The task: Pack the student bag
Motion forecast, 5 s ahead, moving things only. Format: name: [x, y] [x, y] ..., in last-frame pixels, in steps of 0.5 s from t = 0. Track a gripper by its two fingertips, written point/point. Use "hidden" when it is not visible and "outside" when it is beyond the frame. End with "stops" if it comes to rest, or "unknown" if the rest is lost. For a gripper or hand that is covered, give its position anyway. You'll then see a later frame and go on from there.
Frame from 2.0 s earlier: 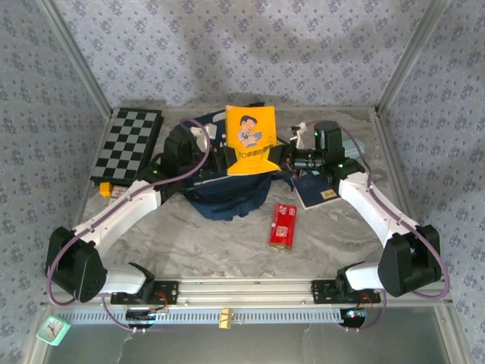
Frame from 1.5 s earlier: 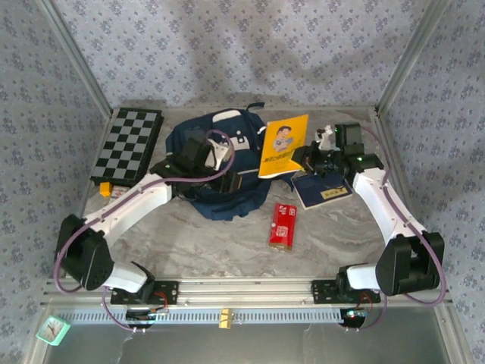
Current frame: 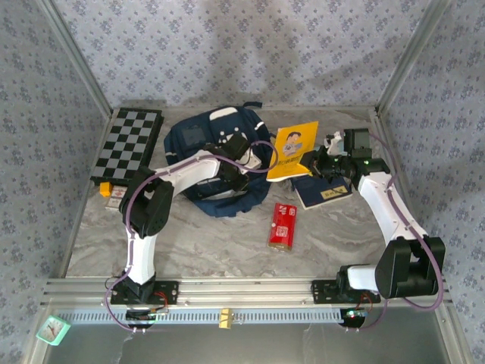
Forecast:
yellow cartoon book: [293, 151] [274, 160] [256, 169] [236, 168] [226, 162] [225, 161] hidden hidden hidden hidden hidden
navy backpack: [219, 160] [221, 161] [222, 163] [224, 165] [223, 167] [222, 168] [221, 170] [218, 174] [215, 178] stops
left gripper: [244, 187]/[241, 190] [240, 172]/[237, 175] [236, 157]/[233, 160] [232, 148]/[229, 151] [230, 148]/[227, 152] [228, 150]/[225, 153] [234, 155]/[231, 160] [244, 162]/[240, 170] [254, 170]/[249, 181] [282, 172]/[277, 184] [307, 172]/[301, 183]
right gripper: [297, 162]/[299, 165] [279, 170]/[281, 173] [262, 178]/[263, 181] [242, 174]/[243, 177] [235, 166]/[238, 172] [235, 177]/[237, 184] [248, 188]/[253, 197] [273, 194]/[284, 209] [298, 201]/[315, 221] [313, 204]/[329, 224] [317, 202]/[329, 221]

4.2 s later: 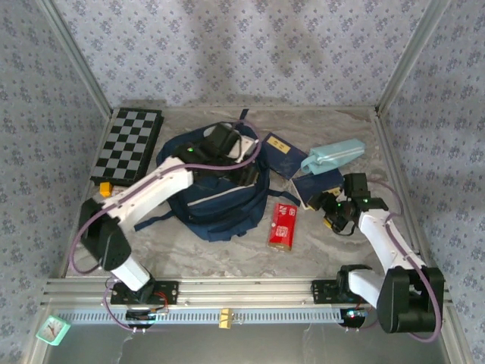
dark blue book with yellow label: [321, 187] [321, 187] [321, 187] [323, 190] [327, 198] [327, 198] [327, 197] [327, 196] [328, 195] [330, 195] [314, 184]
left gripper: [258, 173]/[253, 185] [297, 171]/[293, 184] [313, 173]/[307, 183] [318, 178]/[312, 188] [321, 191]/[316, 202] [320, 183]/[315, 193] [319, 186]/[315, 196] [319, 189]/[314, 199] [319, 191]/[314, 201] [321, 192]/[316, 202] [301, 183]/[297, 193]
right gripper: [308, 203]/[327, 225] [317, 204]/[330, 224] [317, 201]/[328, 219] [321, 202]/[333, 221] [333, 202]/[344, 224] [330, 204]/[342, 225] [329, 202]/[341, 222] [329, 199]/[340, 219] [330, 199]/[339, 215] [335, 203]/[339, 210] [322, 193]/[324, 196]

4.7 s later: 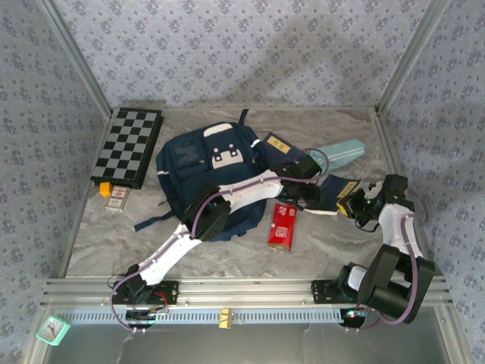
dark blue book with yellow label: [331, 195] [303, 176] [275, 157] [255, 144] [251, 135] [252, 129] [254, 135] [269, 144] [285, 153] [295, 159] [296, 160]
left gripper: [321, 193]/[317, 202] [287, 177]/[284, 187] [253, 162]/[251, 171] [241, 157]/[239, 163] [240, 152]/[238, 157] [241, 147]/[240, 150] [241, 154]/[239, 158] [243, 174]/[239, 179] [245, 193]/[239, 200] [245, 204]/[238, 212] [241, 203]/[236, 209]
right gripper: [337, 204]/[339, 208] [311, 185]/[313, 189] [285, 167]/[287, 170] [268, 155]/[269, 158] [263, 150]/[267, 156] [257, 145]/[267, 162] [261, 147]/[270, 160] [275, 155]/[282, 165] [289, 164]/[293, 169] [298, 170]/[300, 173] [300, 171]/[301, 174]

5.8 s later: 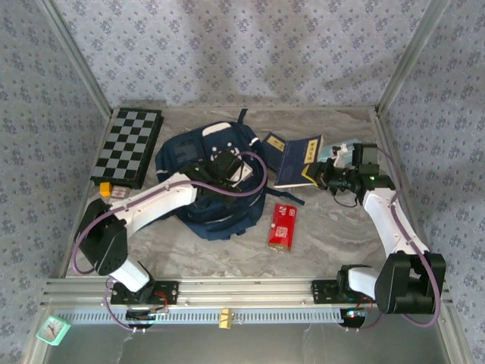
dark blue book with yellow label: [299, 162] [281, 174] [264, 187] [256, 192] [258, 191] [258, 190] [259, 190] [254, 191] [238, 186] [228, 182] [224, 178]
left gripper: [235, 200]/[231, 204] [233, 187]/[230, 190] [232, 173]/[228, 177] [240, 184]/[234, 191] [251, 200]/[243, 210] [243, 197]/[239, 202] [253, 201]/[246, 209] [246, 187]/[240, 193] [238, 172]/[235, 176] stops
right gripper: [302, 172]/[303, 175] [285, 182]/[286, 185] [268, 192]/[269, 195] [261, 196]/[262, 199] [263, 195]/[264, 198] [263, 195]/[264, 198] [264, 195]/[265, 198] [259, 196]/[260, 199] [241, 191]/[243, 194] [236, 187]/[237, 194] [237, 189]/[238, 197]

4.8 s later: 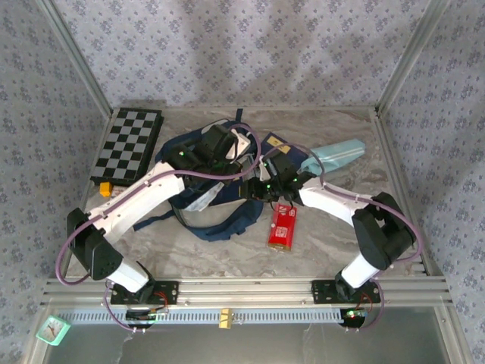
dark blue book with yellow label: [226, 182] [222, 173] [221, 168] hidden hidden hidden hidden hidden hidden hidden hidden
dark blue book with yellow label: [283, 155] [283, 155] [282, 155] [281, 155] [281, 155] [281, 155] [281, 155] [282, 155] [278, 159] [274, 165] [273, 164]
left gripper: [237, 169]/[233, 173] [237, 169]/[233, 173] [234, 175]/[228, 181] [239, 185]/[231, 198] [263, 173]/[257, 187] [277, 166]/[271, 178] [287, 161]/[282, 172] [292, 162]/[287, 172] [286, 168]/[280, 177] [279, 174]/[271, 183] [278, 174]/[271, 183]
right gripper: [239, 187]/[241, 196] [234, 192]/[235, 197] [242, 187]/[244, 193] [274, 177]/[275, 183] [288, 161]/[290, 166] [291, 155]/[293, 161] [299, 154]/[301, 160] [292, 143]/[295, 149] [289, 151]/[296, 160] [286, 163]/[300, 174] [287, 159]/[299, 174]

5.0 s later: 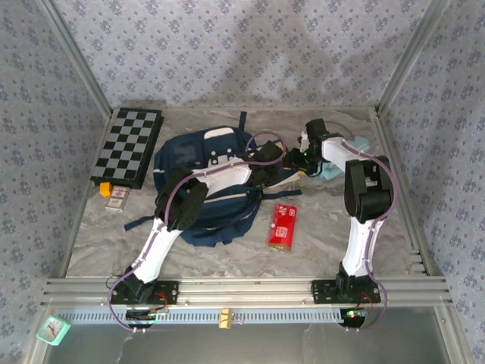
dark blue book with yellow label: [273, 164] [273, 164] [274, 164] [274, 164] [274, 164] [274, 164] [273, 152] [272, 133] [261, 129] [243, 134] [236, 127]
left gripper: [278, 174]/[271, 183] [278, 174]/[271, 183] [278, 174]/[271, 183] [278, 174]/[271, 183] [278, 173]/[271, 183] [278, 173]/[271, 183] [267, 163]/[256, 178] [249, 146]/[231, 171] [239, 138]/[221, 164] [235, 134]/[223, 158] [233, 138]/[230, 142]
right gripper: [287, 158]/[299, 174] [286, 162]/[299, 174] [286, 165]/[299, 175] [286, 163]/[297, 171] [287, 162]/[296, 168] [290, 163]/[294, 167] [288, 150]/[290, 153] [282, 128]/[284, 131] [270, 124]/[271, 127] [254, 131]/[255, 134] [257, 136]/[258, 139]

